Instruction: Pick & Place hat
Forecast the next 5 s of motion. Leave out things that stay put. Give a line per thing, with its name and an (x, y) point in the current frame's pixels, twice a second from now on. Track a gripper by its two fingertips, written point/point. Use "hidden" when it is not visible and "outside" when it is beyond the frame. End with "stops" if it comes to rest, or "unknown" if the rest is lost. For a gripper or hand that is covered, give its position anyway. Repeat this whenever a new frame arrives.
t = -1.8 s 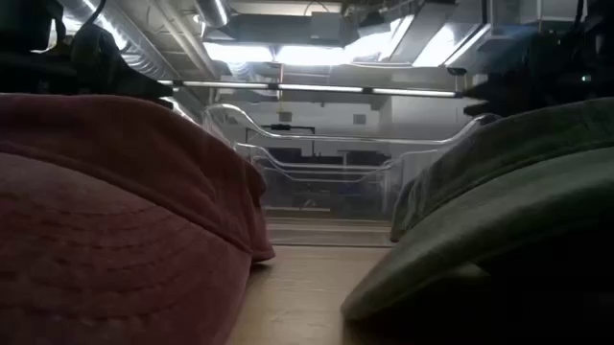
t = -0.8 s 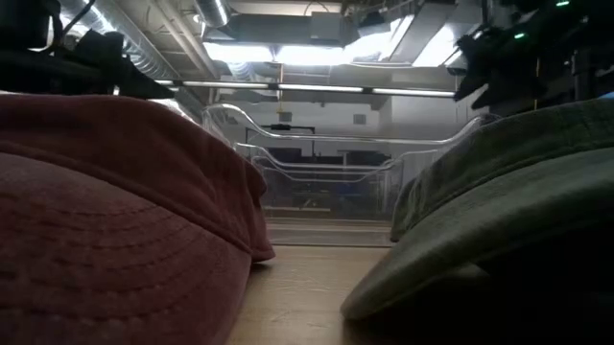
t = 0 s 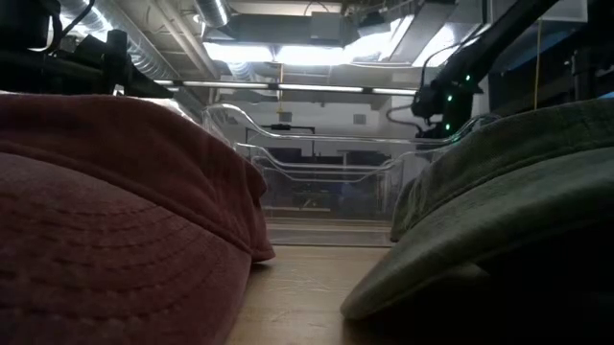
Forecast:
red baseball cap: hidden hidden hidden (450, 129) (380, 84) (317, 104) (297, 145) (296, 162) stops
robot's right gripper: (423, 180)/(434, 177) (437, 193)/(442, 189) (442, 183)/(444, 182) (428, 76)/(429, 76) (362, 26)/(362, 25) (312, 57)/(312, 56) (306, 103)/(306, 101) (298, 113)/(298, 110) (300, 85)/(304, 77) (437, 52)/(431, 72) (586, 158)/(546, 173)

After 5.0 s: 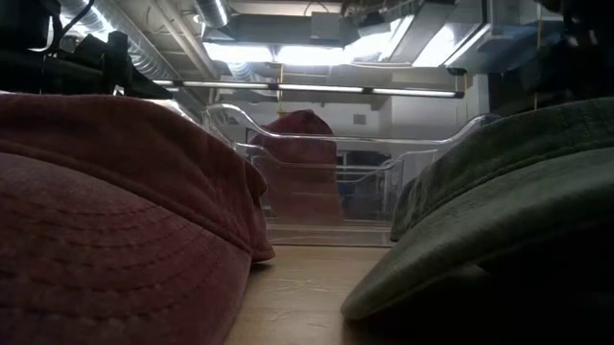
green baseball cap: hidden hidden hidden (571, 153) (441, 83) (334, 68) (277, 128) (273, 144) stops
green baseball cap: (513, 211) (511, 216) (508, 222) stops
robot's right gripper: (586, 158)/(546, 173) outside/(592, 226) (607, 230)/(602, 230) (568, 101)/(563, 102) outside (340, 12)/(338, 12) (293, 65)/(291, 63) (286, 68)/(278, 64) (286, 6)/(284, 16) outside (547, 30)/(541, 53)

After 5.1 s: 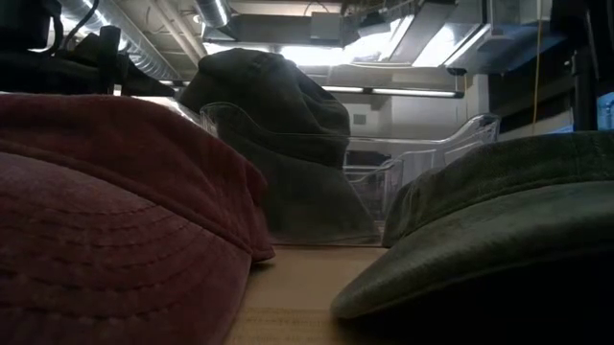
green baseball cap: (507, 226) (507, 226) (507, 226) (507, 226) (510, 232) (519, 232) (524, 232) (524, 232) (532, 232) (544, 181) (558, 117)
robot's right gripper: (562, 49)/(552, 74) (538, 108)/(541, 126) (495, 158)/(496, 188) (500, 233)/(500, 238) (517, 230)/(514, 231) (526, 202)/(526, 202) (584, 136)/(581, 142) (571, 175)/(580, 190) (578, 243)/(576, 242) (602, 256)/(601, 256) outside

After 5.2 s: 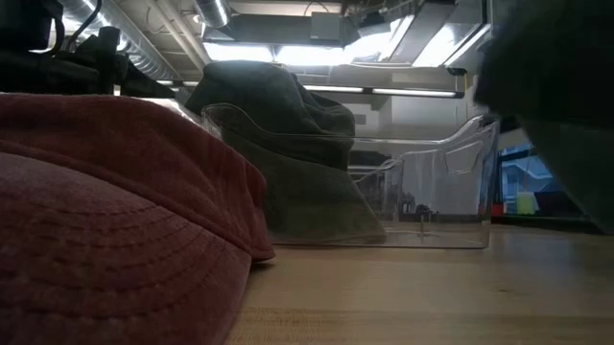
green baseball cap: (562, 96) (465, 39) (361, 31) (412, 12) (374, 48) (356, 85) (330, 111) (324, 133) stops
robot's left gripper: (167, 110)/(172, 94) (167, 110)/(172, 94) (167, 109)/(172, 95) (167, 108)/(172, 94) (167, 108)/(172, 96) (167, 108)/(172, 96) (167, 108)/(172, 96) (168, 102)/(172, 89) (170, 59)/(169, 44) (91, 73)/(97, 55) outside
robot's right gripper: outside outside outside outside outside outside (339, 25)/(337, 25) (332, 41)/(319, 40) (359, 1)/(345, 16) (363, 1)/(356, 14) (361, 8)/(348, 22)

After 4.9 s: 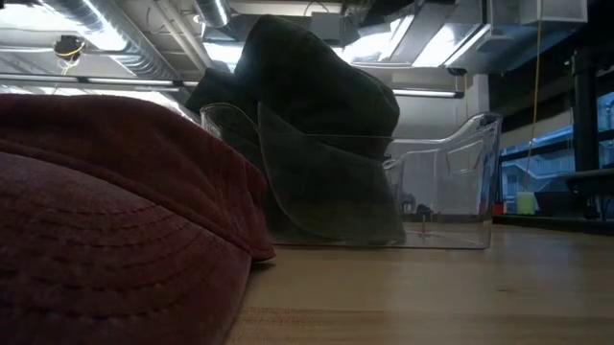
green baseball cap: hidden hidden hidden hidden hidden hidden hidden hidden (67, 129) (115, 67) hidden
robot's left gripper: outside outside outside outside outside/(8, 218) (6, 192)/(44, 182) (39, 223)/(72, 212) (40, 223)/(48, 221) (86, 135)/(86, 135) (149, 5)/(149, 5) outside
robot's right gripper: (362, 11)/(350, 24) outside/(331, 3) outside outside outside/(310, 3) outside/(300, 14) outside/(297, 10) outside/(297, 11) outside outside outside

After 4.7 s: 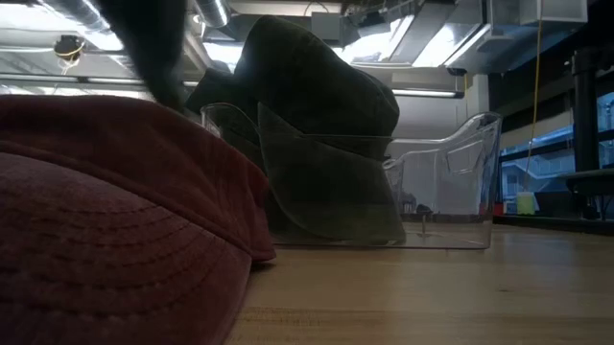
green baseball cap: (144, 29) hidden hidden hidden hidden hidden (427, 4) (423, 11) (417, 24) (391, 48) (394, 83)
robot's right gripper: outside outside outside outside outside outside outside outside outside outside (398, 36)/(397, 37)

